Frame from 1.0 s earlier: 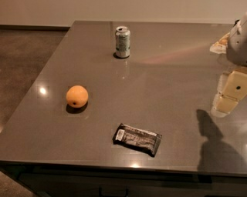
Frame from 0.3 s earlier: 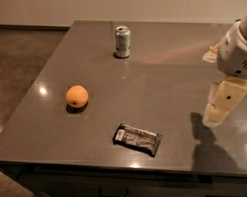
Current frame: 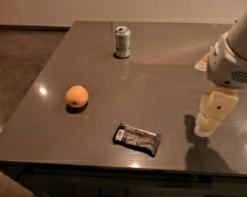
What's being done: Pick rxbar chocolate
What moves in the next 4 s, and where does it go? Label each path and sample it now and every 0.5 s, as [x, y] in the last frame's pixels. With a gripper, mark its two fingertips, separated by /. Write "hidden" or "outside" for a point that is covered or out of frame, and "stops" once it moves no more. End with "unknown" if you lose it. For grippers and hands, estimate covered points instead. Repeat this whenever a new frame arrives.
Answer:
black chocolate RXBAR: [137, 139] [137, 139] [137, 139] [137, 139] [137, 139] [137, 139] [138, 136] [138, 129] [139, 118]
robot gripper: [201, 134]/[196, 67] [176, 146]/[176, 81] [155, 158]/[158, 93] [145, 166]/[150, 103] [139, 167]/[144, 108] [135, 159]/[140, 115] [134, 149]/[139, 124] [135, 139]/[138, 122] [135, 127]/[139, 111]

